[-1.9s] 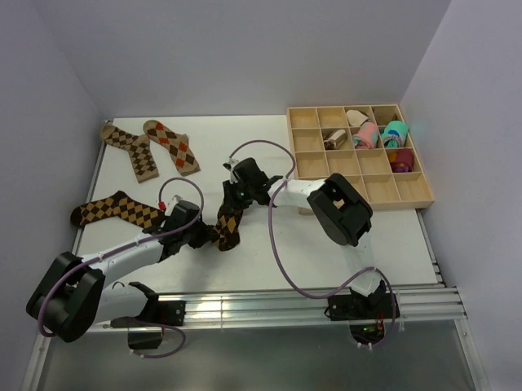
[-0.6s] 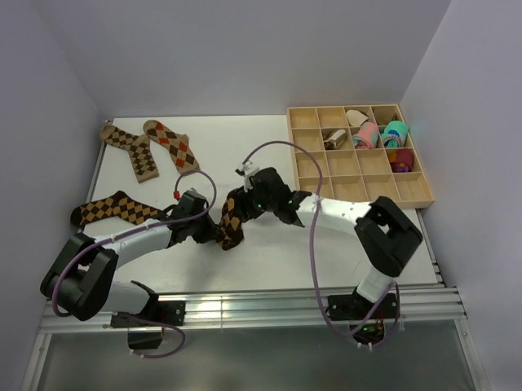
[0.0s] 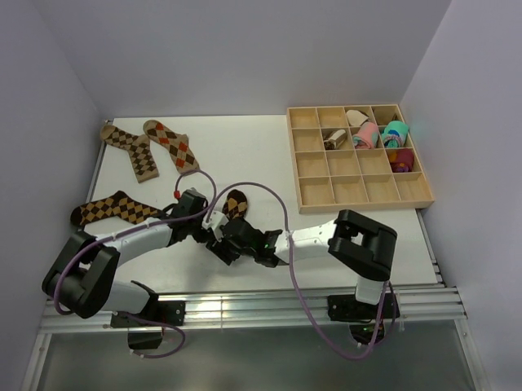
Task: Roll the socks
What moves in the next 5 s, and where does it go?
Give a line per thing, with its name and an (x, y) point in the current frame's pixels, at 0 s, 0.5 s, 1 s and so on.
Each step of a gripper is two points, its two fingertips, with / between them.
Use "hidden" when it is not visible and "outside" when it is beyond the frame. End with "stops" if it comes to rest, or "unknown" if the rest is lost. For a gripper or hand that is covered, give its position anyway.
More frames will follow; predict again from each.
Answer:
robot's left gripper: (220, 235)/(222, 234) (219, 234)/(221, 233) (198, 233)/(211, 222) (207, 221)/(216, 214) (222, 208)/(222, 207) (214, 207)/(223, 201) (193, 223)/(207, 206) (207, 246)/(218, 230) (214, 236)/(218, 230) (217, 230)/(218, 228) (218, 228)/(219, 226)
robot's right gripper: (216, 252)/(225, 238) (220, 243)/(225, 237) (220, 239)/(220, 239) (222, 240)/(223, 239) (222, 244)/(222, 243) (224, 241)/(224, 240) (225, 238)/(225, 238) (223, 237)/(224, 237) (223, 237)/(225, 236) (231, 229)/(238, 222) (223, 244)/(230, 231)

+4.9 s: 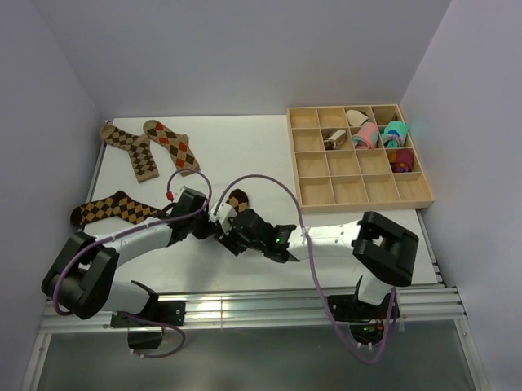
dark brown and yellow argyle sock: (232, 217) (231, 214) (229, 212) (224, 213) (217, 214) (211, 215) (210, 217) (211, 217) (213, 220) stops
robot's left gripper: (218, 228)/(219, 227) (217, 226)/(218, 224) (215, 223)/(216, 222) (202, 228)/(215, 217) (198, 235)/(212, 221) (196, 239)/(206, 222) (192, 231)/(202, 215) (192, 209)/(197, 204) (208, 204)/(212, 200) (209, 204)/(215, 200) (201, 205)/(216, 193)
robot's right gripper: (223, 241)/(230, 229) (224, 242)/(231, 230) (226, 234)/(226, 234) (225, 233)/(225, 233) (221, 232)/(221, 232) (220, 233)/(220, 233) stops

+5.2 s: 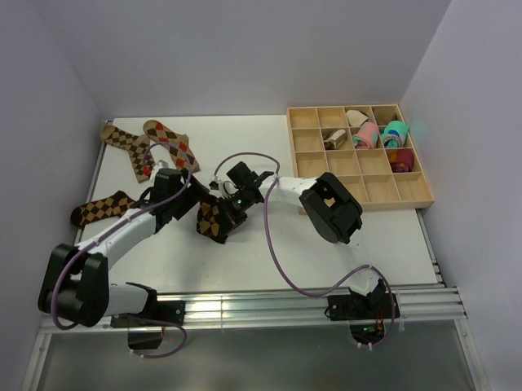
dark brown and yellow argyle sock: (213, 220) (213, 218) (212, 218) (211, 218) (211, 218) (211, 218) (214, 218) (221, 219) (224, 218) (222, 218) (220, 215)
robot's left gripper: (190, 206)/(207, 190) (190, 241)/(204, 221) (194, 239)/(205, 221) (198, 229)/(201, 223) (200, 225)/(200, 224) (200, 225)/(201, 224) (200, 225)/(201, 224) (207, 223)/(208, 221) (210, 220)/(211, 219) (210, 220)/(211, 219) (200, 227)/(212, 216)
robot's right gripper: (220, 237)/(220, 237) (220, 236)/(220, 236) (220, 236)/(220, 236) (219, 237)/(219, 237) (215, 212)/(221, 209) (214, 210)/(223, 207) (223, 213)/(223, 213) (232, 214)/(236, 213) (215, 212)/(225, 203) (219, 230)/(225, 223) (225, 224)/(225, 224)

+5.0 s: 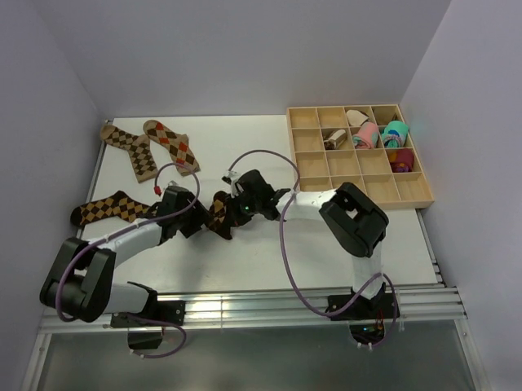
dark brown and yellow argyle sock: (220, 215) (221, 213) (220, 214) (219, 214) (218, 214) (219, 214) (219, 212) (219, 211) (218, 214) (219, 221) (220, 227)
robot's left gripper: (200, 227)/(212, 216) (198, 231)/(212, 218) (203, 230)/(215, 216) (208, 227)/(215, 218) (210, 224)/(212, 221) (211, 223)/(213, 220) (211, 222)/(214, 220) (211, 221)/(215, 219) (194, 219)/(205, 210) (210, 209)/(214, 205) (222, 205)/(226, 202)
robot's right gripper: (225, 224)/(225, 224) (226, 222)/(226, 222) (226, 223)/(226, 223) (223, 222)/(223, 222) (224, 226)/(233, 221) (210, 236)/(221, 218) (215, 240)/(223, 222) (219, 226)/(219, 226) (220, 228)/(220, 228) (219, 235)/(219, 234) (222, 239)/(222, 239)

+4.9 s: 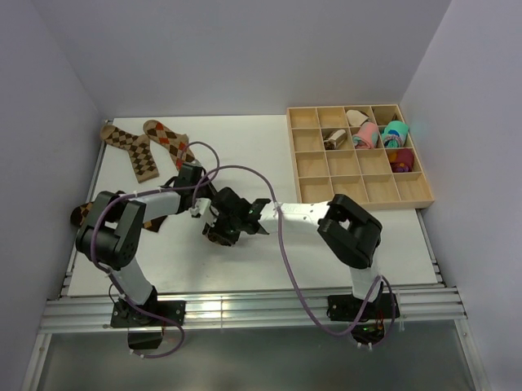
dark brown and yellow argyle sock: (219, 227) (220, 226) (209, 229) (202, 238) (204, 238) (206, 236) (207, 234) (209, 234) (217, 234) stops
robot's left gripper: (221, 205)/(225, 202) (218, 205)/(226, 199) (182, 211)/(199, 195) (181, 220)/(198, 204) (192, 219)/(196, 214) (216, 210)/(218, 207) (182, 214)/(192, 202) (197, 223)/(205, 214) (221, 214)/(229, 208) (224, 215)/(232, 210) (219, 213)/(232, 203)
robot's right gripper: (221, 240)/(221, 239) (221, 238)/(221, 237) (209, 238)/(210, 238) (210, 245)/(210, 245) (210, 247)/(210, 246) (217, 242)/(217, 241) (217, 241)/(218, 240) (217, 241)/(217, 240) (220, 240)/(220, 239) stops

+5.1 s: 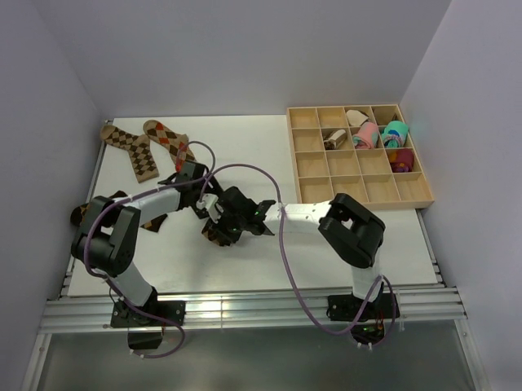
robot's left gripper: (214, 212)/(229, 200) (183, 199)/(196, 183) (170, 233)/(181, 214) (185, 243)/(197, 225) (195, 240)/(206, 225) (199, 235)/(207, 225) (200, 229)/(202, 227) (199, 228)/(201, 226) (200, 228)/(202, 226) (200, 227)/(203, 225) (193, 230)/(206, 219)
robot's right gripper: (220, 239)/(221, 238) (215, 238)/(215, 237) (211, 239)/(212, 238) (211, 243)/(212, 243) (210, 243)/(210, 243) (211, 241)/(212, 241) (214, 233)/(224, 230) (207, 240)/(217, 229) (203, 247)/(211, 234) (206, 241)/(217, 229) (208, 237)/(217, 229)

